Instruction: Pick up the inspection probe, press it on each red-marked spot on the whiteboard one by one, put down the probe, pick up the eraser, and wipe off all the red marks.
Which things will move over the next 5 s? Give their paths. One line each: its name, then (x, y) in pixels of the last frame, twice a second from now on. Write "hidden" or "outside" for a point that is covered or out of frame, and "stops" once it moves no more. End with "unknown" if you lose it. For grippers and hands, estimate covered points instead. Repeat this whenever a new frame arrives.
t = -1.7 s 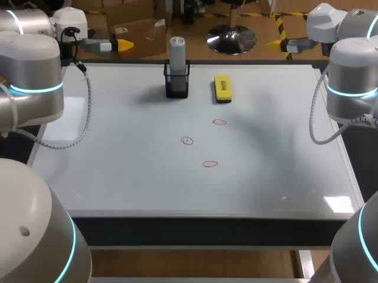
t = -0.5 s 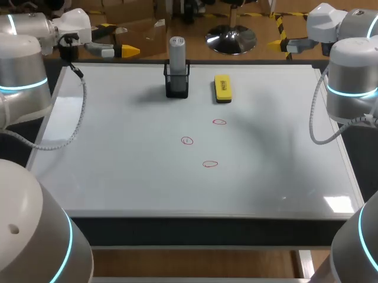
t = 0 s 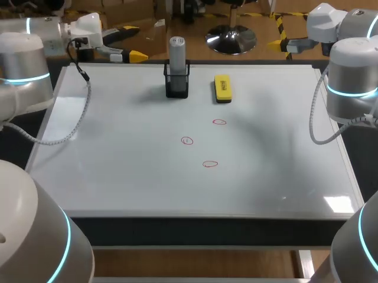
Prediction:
gray cylindrical probe: (178, 64) (178, 64) (178, 64) (178, 64) (178, 64) (178, 61) (177, 59) (176, 54) (177, 48) (167, 44) (152, 41)
robot's left gripper: (143, 41) (160, 46) (172, 48) (182, 50) (185, 49) (185, 50) (183, 49) (184, 44) (184, 37) (182, 27) (167, 18)

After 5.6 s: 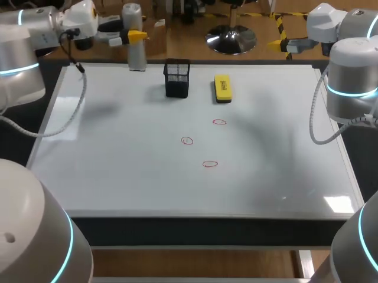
gray cylindrical probe: (135, 38) (128, 44) (121, 50) (117, 53) stops
robot's left gripper: (141, 25) (127, 36) (124, 42) stops
robot's right gripper: (286, 32) (286, 32) (286, 32) (286, 32) (277, 41) (265, 45) (259, 48) (258, 46) (248, 56) (243, 62) (234, 74)

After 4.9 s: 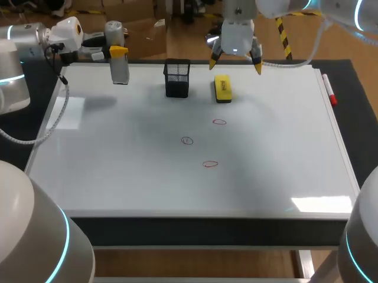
yellow whiteboard eraser: (223, 89) (223, 89) (223, 89) (223, 89) (228, 87) (240, 82) (257, 82) (279, 91) (291, 97) stops
robot's right gripper: (236, 72) (231, 79) (228, 88) (227, 89) (226, 90) (233, 83) (260, 82) (282, 92) (292, 100) stops

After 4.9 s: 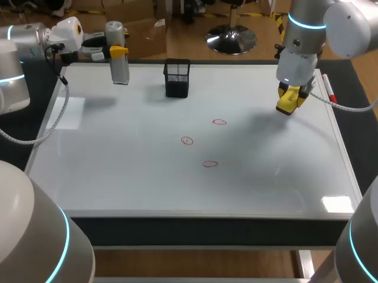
gray cylindrical probe: (118, 53) (136, 67) (153, 82) (171, 100) (183, 110) (187, 113) (188, 114) (188, 116) (187, 117) (186, 117) (177, 114)
robot's left gripper: (124, 41) (137, 51) (163, 71) (180, 88) (192, 100) (196, 102) (197, 104) (197, 106) (194, 108) (194, 109) (190, 103)

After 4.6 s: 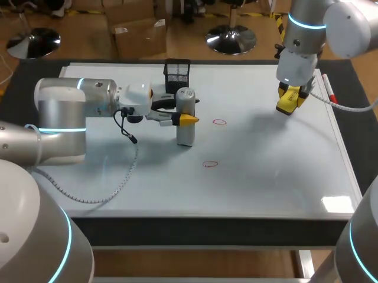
gray cylindrical probe: (185, 117) (175, 113) (147, 120) (116, 130) (101, 135) (86, 141) (80, 143) stops
yellow whiteboard eraser: (291, 99) (291, 99) (291, 99) (291, 99) (291, 99) (291, 99) (270, 104) (236, 113) (203, 121) (195, 125) (186, 129)
robot's left gripper: (194, 109) (186, 103) (157, 108) (123, 118) (92, 126) (85, 129) stops
robot's right gripper: (292, 100) (292, 100) (292, 100) (292, 100) (292, 100) (292, 100) (273, 105) (234, 109) (204, 122) (187, 132) (177, 134)

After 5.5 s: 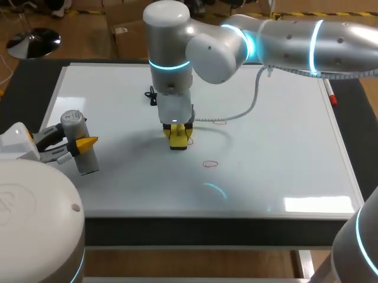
gray cylindrical probe: (80, 143) (80, 143) (80, 143) (80, 143) (80, 143) (80, 143) (84, 141) (102, 134) (120, 127) (150, 118) (182, 109)
yellow whiteboard eraser: (178, 133) (191, 135) (207, 128) (227, 119) (268, 117) (298, 122) (305, 125) stops
robot's left gripper: (85, 129) (85, 129) (85, 129) (85, 129) (85, 129) (85, 129) (85, 129) (96, 127) (125, 115) (160, 108) (192, 98)
robot's right gripper: (180, 135) (193, 136) (201, 130) (229, 120) (271, 117) (301, 124) (307, 126) stops

